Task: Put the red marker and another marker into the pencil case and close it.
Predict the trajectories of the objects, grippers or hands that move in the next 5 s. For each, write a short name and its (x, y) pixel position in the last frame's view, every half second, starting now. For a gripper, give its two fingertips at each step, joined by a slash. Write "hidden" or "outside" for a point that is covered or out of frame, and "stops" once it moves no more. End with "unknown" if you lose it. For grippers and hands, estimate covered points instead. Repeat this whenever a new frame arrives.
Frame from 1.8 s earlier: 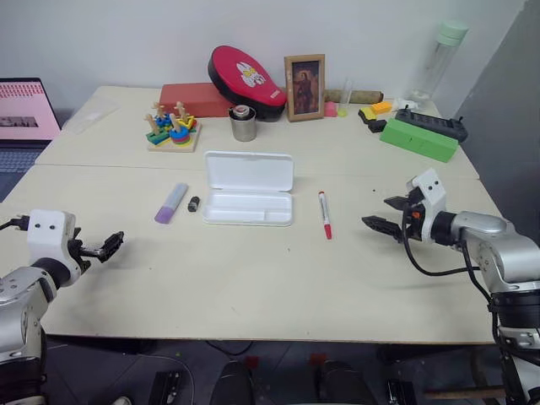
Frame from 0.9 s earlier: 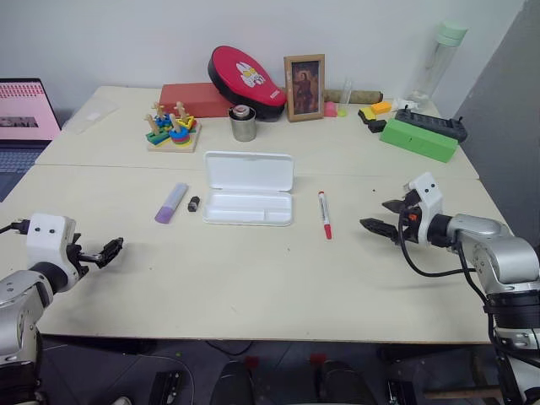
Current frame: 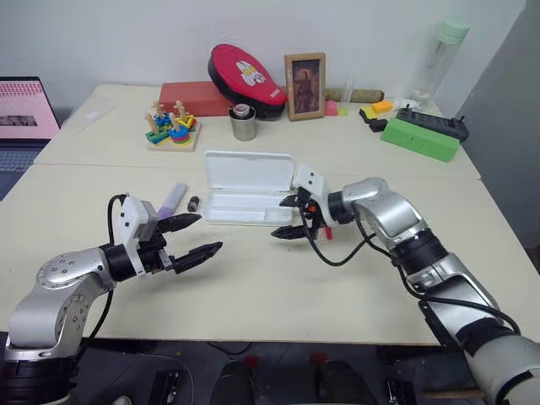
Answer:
white pencil case: (249, 188) (249, 188) (249, 188) (253, 198) (252, 217) (252, 226) stops
red and white marker: (325, 215) (325, 215) (325, 215) (325, 215) (325, 215) (325, 215) hidden (325, 215) (325, 215) (324, 213) (316, 166)
left gripper: (223, 243)/(202, 216) (222, 234)/(198, 208) (221, 232)/(197, 207) (216, 245)/(191, 219) (205, 253)/(180, 227) (204, 252)/(179, 226) (221, 251)/(199, 223) (261, 247)/(242, 215) (284, 242)/(265, 209) (286, 240)/(268, 206) (266, 245)/(244, 215)
right gripper: (271, 234)/(279, 204) (266, 243)/(273, 215) (266, 226)/(269, 218) (272, 238)/(274, 230) (274, 257)/(275, 249) (273, 266)/(274, 258) (278, 254)/(284, 232) (301, 230)/(316, 211) (317, 222)/(333, 214) (323, 222)/(333, 218) (319, 178)/(326, 172)

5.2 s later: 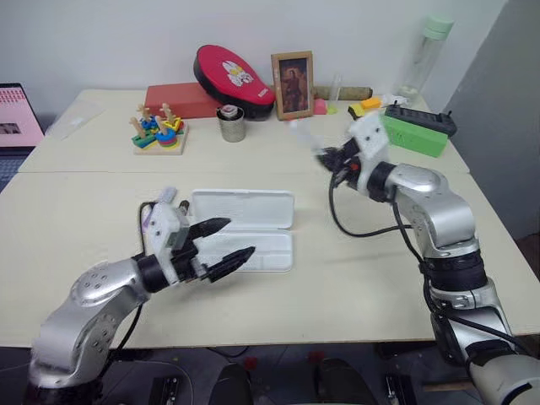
red and white marker: (312, 143) (230, 240) (239, 235) (244, 235) (249, 234) stops
purple highlighter: (171, 202) (171, 202) (171, 202) (171, 202) (171, 202) (169, 201) (165, 199) (175, 191) (239, 232) (236, 250) (237, 253)
left gripper: (256, 248)/(231, 220) (188, 262)/(157, 241) (197, 254)/(165, 233) (183, 233)/(149, 220) (168, 213)/(133, 208) (171, 205)/(143, 202) (169, 207)/(148, 204) (179, 199)/(165, 194) (229, 243)/(226, 224) (225, 256)/(223, 238) (230, 261)/(230, 239)
right gripper: (316, 156)/(323, 149) (244, 246)/(246, 236) (250, 240)/(251, 231) (243, 215)/(253, 194) (237, 189)/(254, 158) (238, 180)/(258, 146) (234, 174)/(256, 138) (247, 177)/(267, 138) (297, 208)/(310, 170) (291, 223)/(305, 184) (290, 225)/(305, 187)

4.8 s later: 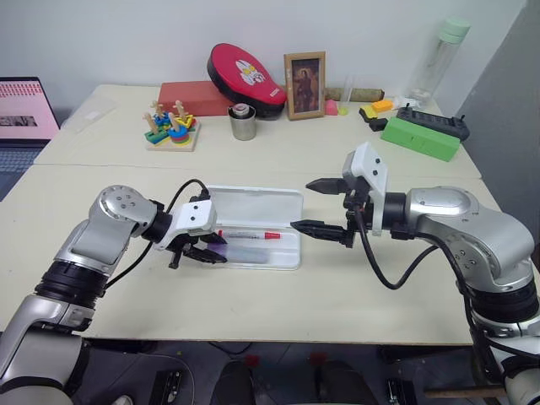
small black eraser: hidden hidden (194, 203) (194, 203) (194, 203) (192, 201) (249, 154) (274, 218) (280, 244) (285, 252) (281, 259)
left gripper: (227, 260)/(227, 243) (234, 264)/(235, 232) (220, 199)/(200, 180) (207, 188)/(175, 182) (203, 207)/(181, 203) (197, 204)/(185, 201) (250, 159)/(244, 152) (274, 223)/(272, 213) (281, 249)/(279, 239) (286, 259)/(284, 246) (294, 257)/(289, 224)
right gripper: (290, 224)/(305, 186) (289, 227)/(304, 188) (284, 208)/(300, 170) (272, 192)/(289, 154) (265, 192)/(281, 152) (264, 193)/(280, 153) (298, 180)/(316, 141) (310, 210)/(326, 169) (310, 219)/(325, 179) stops

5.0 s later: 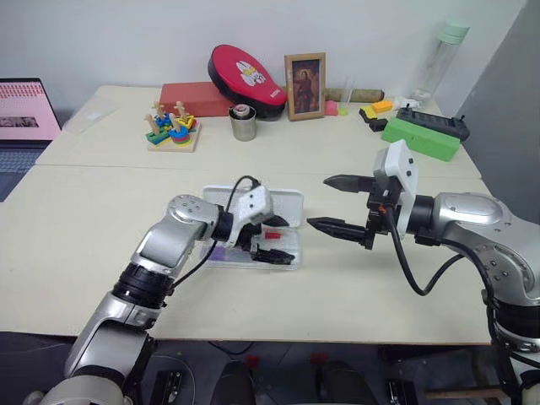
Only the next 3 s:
white pencil case: (252, 228) (252, 228) (252, 228) (251, 235) (250, 243) stops
left gripper: (294, 257)/(289, 224) (240, 192)/(213, 172) (192, 204)/(159, 188) (184, 210)/(152, 193) (188, 220)/(160, 201) (189, 209)/(160, 192) (183, 189)/(151, 175)
right gripper: (306, 220)/(323, 181) (261, 167)/(281, 139) (263, 170)/(268, 162) (258, 192)/(260, 188) (256, 230)/(257, 226) (259, 228)/(261, 224) (274, 197)/(277, 193)

